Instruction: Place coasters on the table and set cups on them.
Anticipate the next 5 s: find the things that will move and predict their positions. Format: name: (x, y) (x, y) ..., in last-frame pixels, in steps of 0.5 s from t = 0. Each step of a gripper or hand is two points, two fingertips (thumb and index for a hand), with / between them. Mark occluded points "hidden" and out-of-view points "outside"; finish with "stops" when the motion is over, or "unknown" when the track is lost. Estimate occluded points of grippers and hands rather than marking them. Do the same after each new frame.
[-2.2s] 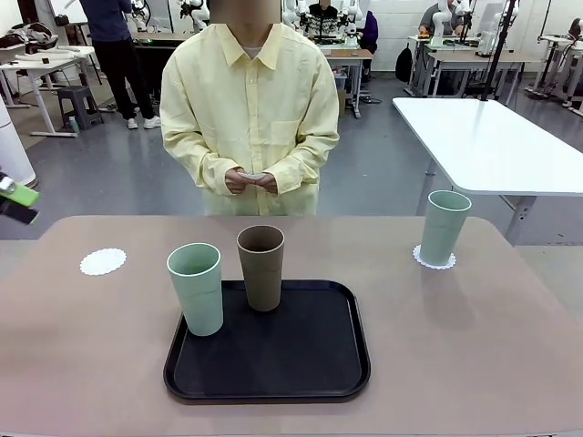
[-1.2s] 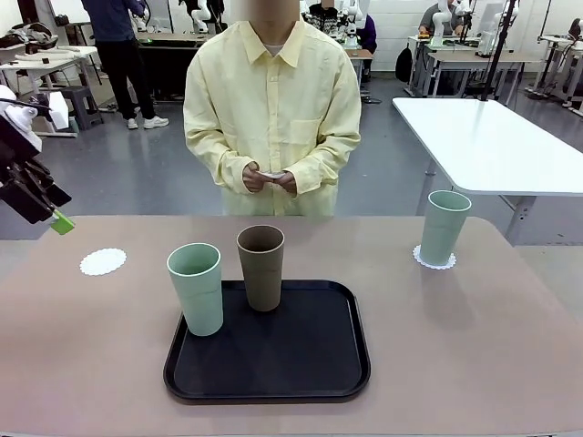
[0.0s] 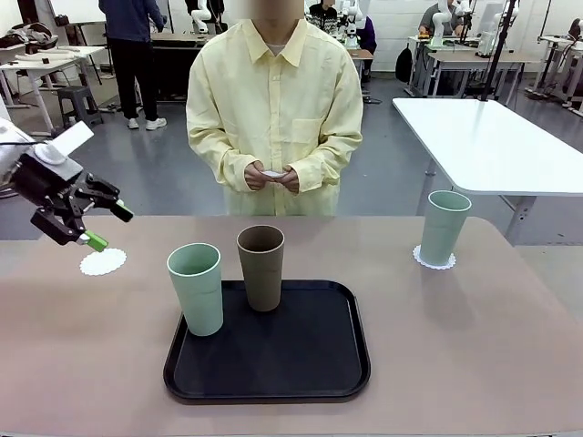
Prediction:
robot's left gripper: (105, 251)/(131, 224) (113, 259)/(139, 235) (112, 260)/(138, 236) (125, 284)/(149, 259) (137, 292)/(162, 261) (146, 294)/(169, 265) (168, 288)/(189, 260) (178, 293)/(198, 267) (178, 299)/(199, 274) (170, 308)/(195, 282) (173, 311)/(199, 284)

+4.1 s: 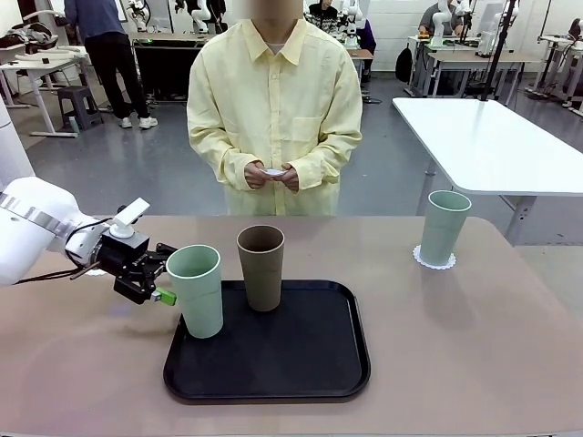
light green cup: (197, 290) (197, 290) (197, 290) (197, 291) (199, 294) (200, 294) (200, 294) (201, 294) (204, 292) (177, 256) (144, 210)
robot's left gripper: (176, 301)/(198, 276) (170, 309)/(195, 283) (174, 312)/(201, 285) (179, 316)/(207, 288) (184, 320)/(213, 291) (189, 320)/(218, 291) (191, 321)/(220, 292) (210, 312)/(215, 307) (204, 315)/(217, 302) (190, 316)/(215, 291) (137, 232)/(158, 212)

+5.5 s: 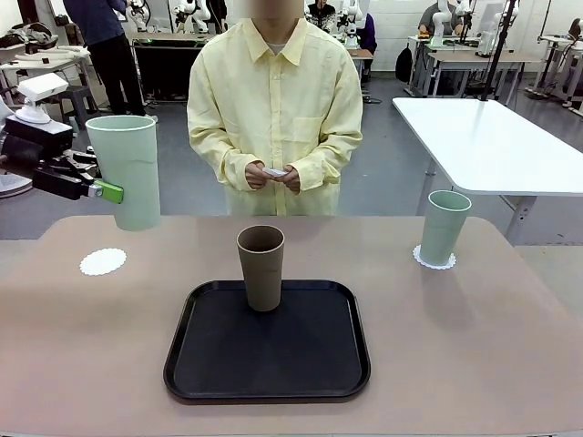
light green cup: (128, 170) (122, 173) (84, 179) (59, 179) (64, 187) (69, 195) (74, 203) (81, 211) (89, 220) (89, 225) (87, 228)
robot's left gripper: (123, 197)/(144, 180) (119, 198)/(139, 182) (81, 200)/(96, 186) (58, 200)/(73, 186) (58, 202)/(73, 187) (69, 211)/(86, 198) (72, 223)/(88, 208) (81, 231)/(97, 217) (88, 238)/(102, 223) (88, 244)/(102, 228) (84, 247)/(100, 230)

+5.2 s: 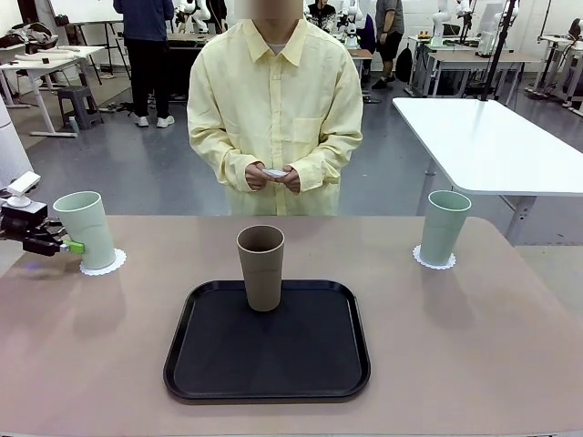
robot's left gripper: (83, 250)/(100, 232) (77, 256)/(97, 236) (64, 260)/(84, 239) (24, 207)/(30, 184) outside outside outside outside outside outside outside

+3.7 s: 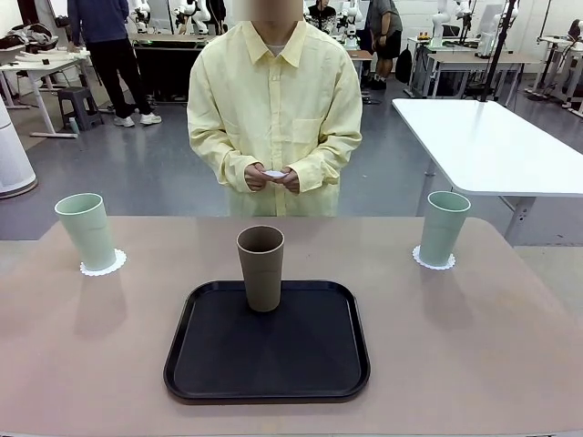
white paper coaster: (274, 174) (273, 173) (273, 171) (272, 170) (271, 168) (270, 167) (269, 166) (268, 181) (267, 223) (267, 247) (267, 247)
hand on the left: (264, 169)/(274, 179) (262, 169)/(272, 178) (261, 168)/(271, 177) (259, 167)/(269, 175) (257, 166)/(267, 174) (255, 165)/(265, 172) (253, 164)/(263, 171) (253, 179)/(260, 186) (254, 216)/(253, 224) (250, 236)/(245, 246) (261, 209)/(261, 220)
hand on the right: (282, 169)/(273, 180) (282, 169)/(272, 180) (281, 169)/(271, 179) (281, 169)/(270, 178) (280, 168)/(269, 178) (280, 168)/(268, 177) (279, 168)/(267, 176) (276, 167)/(266, 175) (270, 166)/(264, 174) (267, 165)/(263, 174) (271, 167)/(267, 179)

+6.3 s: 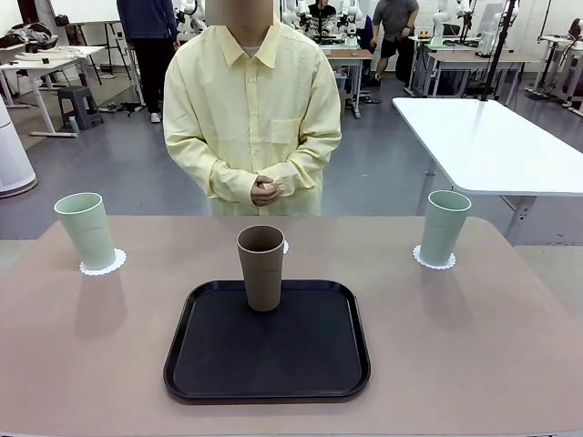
robot's right gripper: outside (521, 188)/(519, 169) (441, 246)/(434, 255) (432, 258)/(425, 270) (430, 256)/(423, 268) (404, 244)/(398, 264) (331, 217)/(331, 240) (327, 225)/(336, 244) (332, 234)/(341, 254) (331, 238)/(339, 260) (312, 251)/(317, 280)

